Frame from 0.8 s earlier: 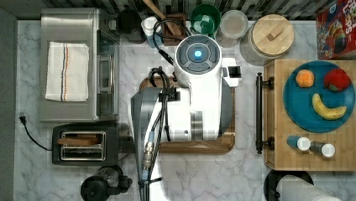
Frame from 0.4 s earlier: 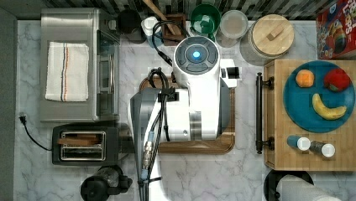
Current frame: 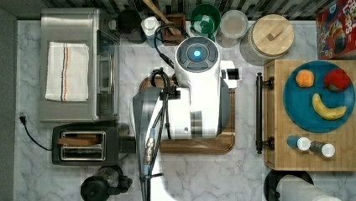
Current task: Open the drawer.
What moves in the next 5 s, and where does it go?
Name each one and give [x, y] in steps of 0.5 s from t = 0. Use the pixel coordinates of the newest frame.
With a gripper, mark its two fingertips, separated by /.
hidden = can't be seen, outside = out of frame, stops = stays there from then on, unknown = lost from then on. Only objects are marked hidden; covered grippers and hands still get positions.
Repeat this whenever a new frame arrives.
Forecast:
gripper: [209, 104]/[186, 86] [216, 105]/[191, 93] [235, 106]/[208, 101] [249, 112]/[223, 110] [258, 95]/[231, 95] [270, 97]/[243, 99] [274, 106]/[248, 107] [263, 109]/[239, 110] [267, 111]/[243, 111] [265, 113]/[241, 112] [265, 115]/[242, 112]

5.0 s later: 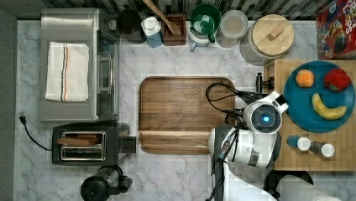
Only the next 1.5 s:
wooden drawer with black handle: [296, 114] [295, 114] [279, 114] [255, 114]
gripper: [265, 115]/[242, 112] [263, 114]/[240, 110] [248, 113]/[225, 108] [221, 111]/[199, 107]

